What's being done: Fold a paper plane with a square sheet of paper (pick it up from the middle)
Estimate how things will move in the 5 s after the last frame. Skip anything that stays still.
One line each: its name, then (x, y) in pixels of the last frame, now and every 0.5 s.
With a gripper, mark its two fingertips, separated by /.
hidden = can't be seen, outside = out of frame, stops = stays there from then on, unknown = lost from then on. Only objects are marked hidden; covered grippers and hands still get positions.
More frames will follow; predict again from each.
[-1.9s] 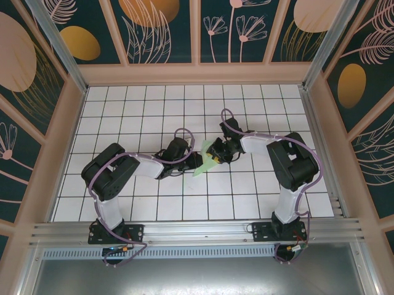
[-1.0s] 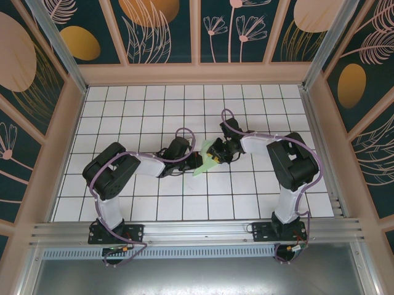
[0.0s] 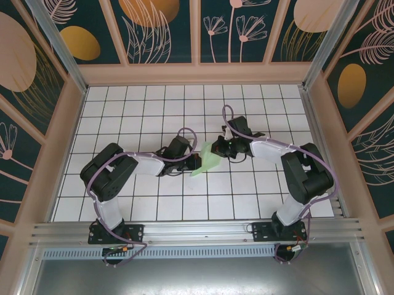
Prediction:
robot's left gripper: (200, 163)/(201, 163) (199, 164)/(199, 164) (199, 165)/(199, 165) (198, 165)/(198, 165) (197, 165)/(198, 165) (198, 165)/(198, 165) (198, 165)/(198, 165) (197, 164)/(198, 164) (200, 153)/(200, 153) (200, 166)/(200, 166) (197, 171)/(198, 170)
robot's right gripper: (212, 151)/(212, 151) (205, 157)/(205, 157) (203, 160)/(203, 160) (212, 152)/(212, 152) (208, 152)/(208, 152) (215, 147)/(216, 147) (214, 142)/(214, 142) (204, 159)/(205, 159) stops

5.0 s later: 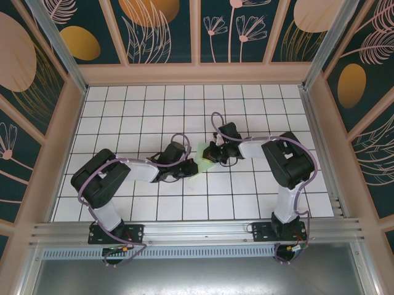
robot's left gripper: (197, 171)/(198, 170) (190, 177)/(190, 177) (195, 161)/(195, 161) (199, 167)/(199, 167) (194, 175)/(194, 175) (193, 170)/(193, 170) (195, 172)/(195, 172) stops
robot's right gripper: (203, 158)/(204, 158) (203, 158)/(204, 158) (203, 158)/(204, 158) (203, 158)/(204, 158) (204, 158)/(204, 158) (204, 158)/(204, 158) (204, 157)/(204, 157) (200, 156)/(200, 156) (197, 165)/(197, 165) (197, 165)/(197, 165) (199, 161)/(199, 161)

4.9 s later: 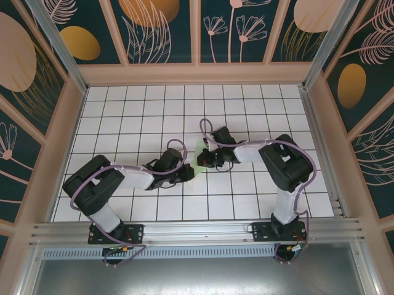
light green folded paper: (204, 157) (204, 157) (204, 157) (204, 157) (204, 157) (203, 156) (203, 156) (204, 138) (200, 127) (198, 128) (185, 130)
robot's left gripper: (193, 174)/(194, 174) (193, 174)/(194, 174) (188, 153)/(201, 150) (175, 147)/(192, 143) (171, 149)/(188, 143) (170, 150)/(188, 145) (168, 150)/(185, 143) (169, 148)/(184, 141) (185, 144)/(192, 135) (190, 138)/(192, 135) (188, 139)/(188, 139)
robot's right gripper: (198, 163)/(198, 163) (215, 137)/(215, 137) (218, 137)/(224, 141) (205, 149)/(212, 154) (201, 148)/(208, 153) (201, 149)/(208, 154) (195, 153)/(199, 156) (200, 143)/(200, 144) (199, 124)/(199, 124) (194, 128)/(194, 128) (202, 128)/(206, 133)

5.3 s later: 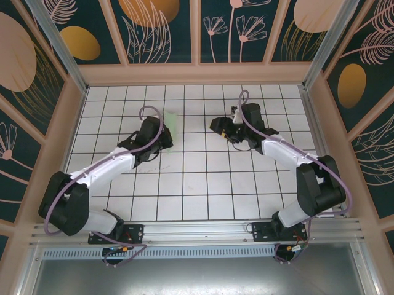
light green folded paper: (166, 128) (168, 146) (168, 145) (168, 145) (171, 146) (185, 152) (193, 155) stops
robot's left gripper: (168, 137)/(169, 137) (166, 150)/(173, 149) (155, 147)/(172, 142) (136, 155)/(154, 144) (137, 155)/(154, 144) (143, 152)/(160, 142) (155, 153)/(170, 143) (167, 158)/(182, 148) (175, 163)/(185, 154) (182, 165)/(188, 158) (186, 166)/(190, 161)
robot's right gripper: (210, 126)/(219, 132) (215, 127)/(225, 133) (195, 145)/(201, 147) (168, 151)/(171, 152) (171, 153)/(175, 153) (197, 165)/(202, 163) (195, 156)/(201, 156) (197, 160)/(202, 160) (201, 160)/(205, 161) stops

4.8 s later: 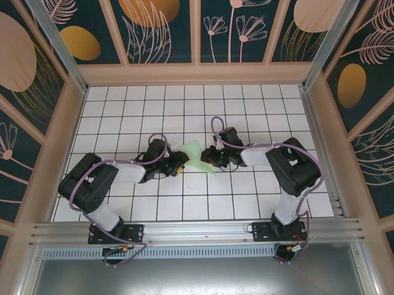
robot's left gripper: (184, 167)/(189, 160) (188, 164)/(191, 161) (192, 161)/(192, 160) (192, 161)/(192, 160) (192, 161)/(192, 160) (192, 160)/(192, 160) (192, 160)/(192, 160) (184, 152)/(189, 146) (175, 154)/(181, 148) (181, 154)/(185, 150) (187, 157)/(190, 154)
robot's right gripper: (201, 159)/(205, 161) (201, 159)/(205, 161) (201, 158)/(207, 160) (202, 162)/(211, 158) (198, 169)/(204, 162) (198, 169)/(202, 164) (199, 166)/(201, 163) (199, 163)/(200, 162) (199, 162)/(199, 161) (194, 161)/(194, 161) (194, 164)/(194, 164)

